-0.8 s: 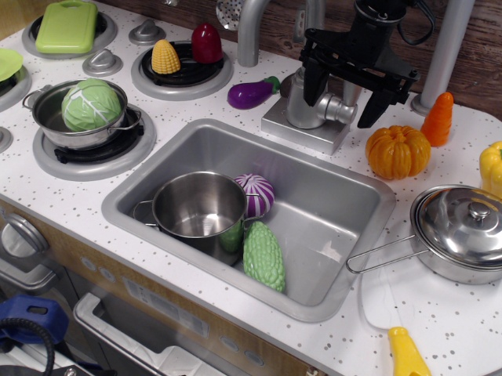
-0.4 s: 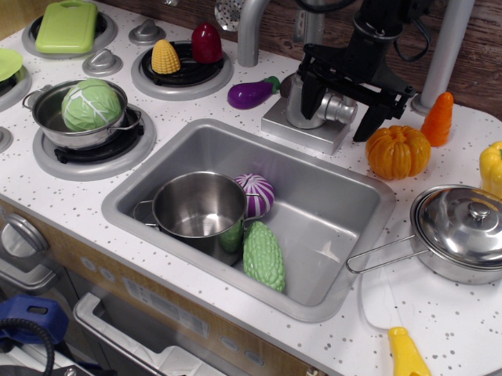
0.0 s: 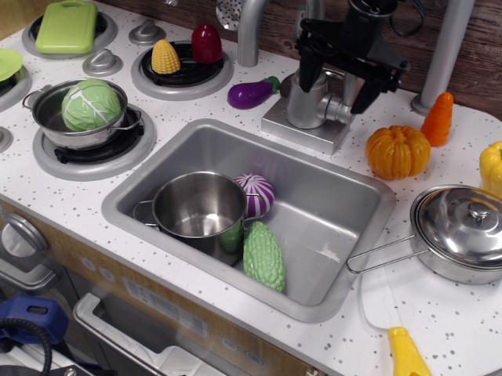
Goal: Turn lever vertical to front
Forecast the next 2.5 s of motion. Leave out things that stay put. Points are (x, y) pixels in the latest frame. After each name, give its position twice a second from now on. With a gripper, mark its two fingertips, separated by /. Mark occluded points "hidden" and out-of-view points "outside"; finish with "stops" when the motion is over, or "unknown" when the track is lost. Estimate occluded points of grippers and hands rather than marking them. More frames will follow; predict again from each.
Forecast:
silver faucet lever: (347, 91) (348, 92) (349, 92) (347, 94) (343, 99) (338, 115)
black gripper: (305, 91)/(356, 112) (317, 76)/(366, 95) (332, 71)/(369, 84) (335, 84)/(364, 92) (328, 106)/(356, 111) (320, 131)/(349, 135)

